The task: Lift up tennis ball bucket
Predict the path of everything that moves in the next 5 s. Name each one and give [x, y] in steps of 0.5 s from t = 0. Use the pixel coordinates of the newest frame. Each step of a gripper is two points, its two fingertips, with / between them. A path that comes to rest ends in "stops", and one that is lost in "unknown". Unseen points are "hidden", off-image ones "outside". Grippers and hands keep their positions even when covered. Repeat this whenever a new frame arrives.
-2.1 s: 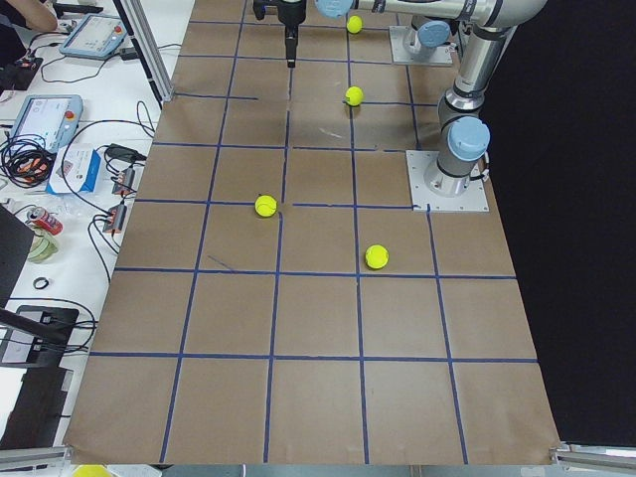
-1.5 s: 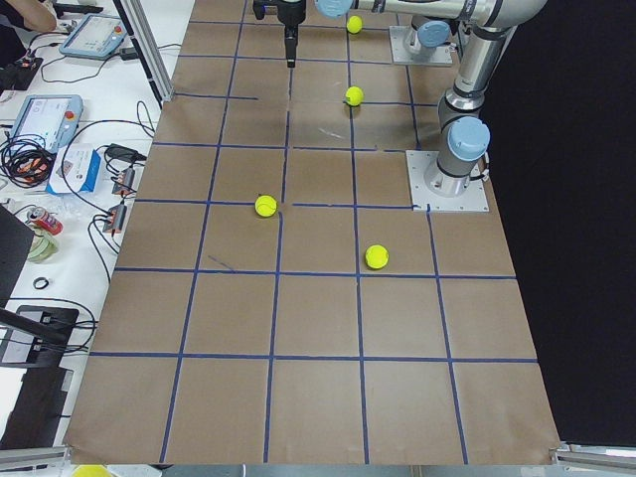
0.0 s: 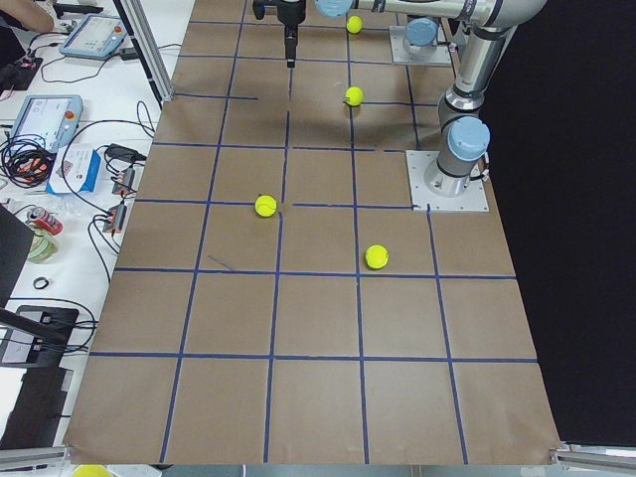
clear tennis ball can: hidden hidden hidden hidden hidden hidden hidden hidden [253, 28] [273, 80] [275, 95]
robot's right gripper: outside outside outside outside outside [256, 7]/outside [256, 2]/outside outside [258, 44]/[244, 36] [284, 97]/[266, 93] [290, 107]/[272, 104]

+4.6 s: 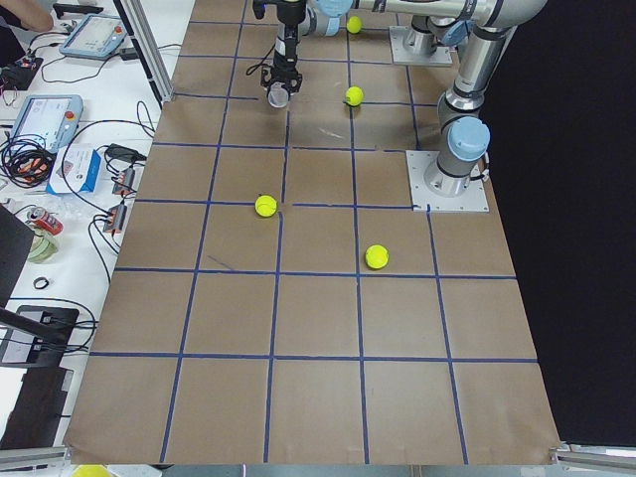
clear tennis ball can: [278, 94] [274, 95] [270, 95] [262, 96] [255, 98] [255, 99] [256, 100] [258, 95] [261, 89] [256, 83] [250, 77]
robot's left gripper: [291, 68]/[292, 48] [291, 69]/[292, 50] [290, 72]/[290, 52] [289, 89]/[287, 67] [271, 104]/[270, 80] [269, 111]/[267, 85] [261, 120]/[259, 96] [258, 121]/[257, 100] [264, 95]/[263, 85] [263, 51]/[263, 50] [257, 38]/[256, 37]
robot's right gripper: [286, 101]/[269, 98] [291, 108]/[273, 105] [288, 102]/[265, 96] [276, 64]/[255, 55] [287, 21]/[273, 12] [306, 2]/outside outside stops

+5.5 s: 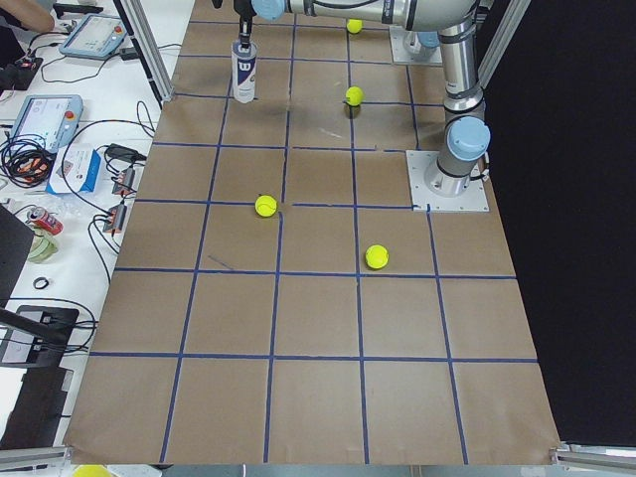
clear tennis ball can: [243, 72] [246, 80] [248, 89] [249, 95] [249, 97] stops
robot's left gripper: [245, 50]/[246, 49] [243, 64]/[243, 63] [249, 69]/[250, 68] [251, 71]/[252, 69] [251, 65]/[255, 53] [269, 51]/[273, 35] [287, 70]/[288, 52] stops

